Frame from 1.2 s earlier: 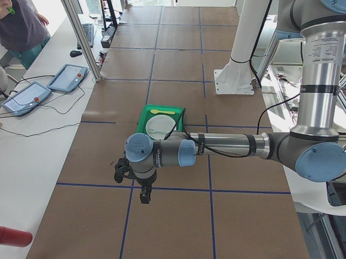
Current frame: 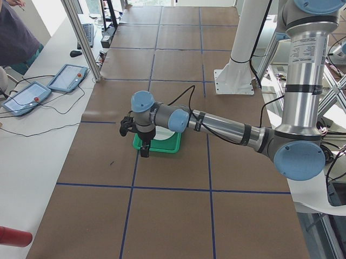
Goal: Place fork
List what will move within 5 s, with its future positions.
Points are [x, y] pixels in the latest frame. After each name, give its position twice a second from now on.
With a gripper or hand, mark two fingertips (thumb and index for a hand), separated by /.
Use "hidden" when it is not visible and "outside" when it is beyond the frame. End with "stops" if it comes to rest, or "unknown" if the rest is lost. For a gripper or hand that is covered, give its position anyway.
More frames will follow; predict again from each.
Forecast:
pale green plastic fork: [160, 132] [160, 132] [160, 132] [160, 132] [160, 132] [160, 132] [160, 132] [162, 134] [163, 136] [165, 138] [162, 142]
black robot gripper: [144, 157]/[145, 154] [148, 145]/[149, 142] [150, 136]/[151, 134] [151, 135]/[152, 133] [153, 135]/[154, 133] [156, 136]/[156, 133] [159, 136]/[159, 134] [160, 138]/[161, 135] [162, 139]/[162, 137] [163, 140]/[164, 138] [160, 143]/[161, 141]
human hand on the right: [21, 6]/[25, 6] [19, 6]/[23, 6] [21, 17]/[24, 17] [32, 49]/[33, 51] [35, 59]/[36, 63] [35, 59]/[36, 63] [36, 59]/[36, 63] [35, 59]/[36, 63] [35, 59]/[35, 63] [35, 59]/[35, 63] [38, 53]/[39, 56]

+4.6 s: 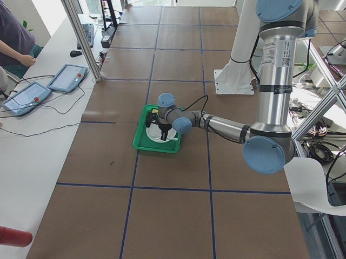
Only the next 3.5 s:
pale green plastic fork: [165, 139] [162, 142] [158, 146] [157, 147] [157, 147] [157, 147] [157, 147] hidden
black robot gripper: [163, 140]/[164, 138] [160, 143]/[160, 141] [156, 146]/[157, 144] [150, 148]/[151, 146] [144, 149]/[145, 147] [139, 163]/[141, 160] [143, 181]/[145, 178] [152, 194]/[154, 190]
human hand on the right: [35, 59]/[35, 63] [39, 52]/[40, 55] [43, 44]/[44, 48] [44, 32]/[45, 34] [43, 17]/[46, 19] [50, 12]/[53, 13] [51, 12]/[55, 13] [41, 11]/[45, 12]
human hand on the left: outside outside outside outside [3, 33]/[3, 39] [4, 27]/[4, 31] [6, 21]/[5, 24] outside

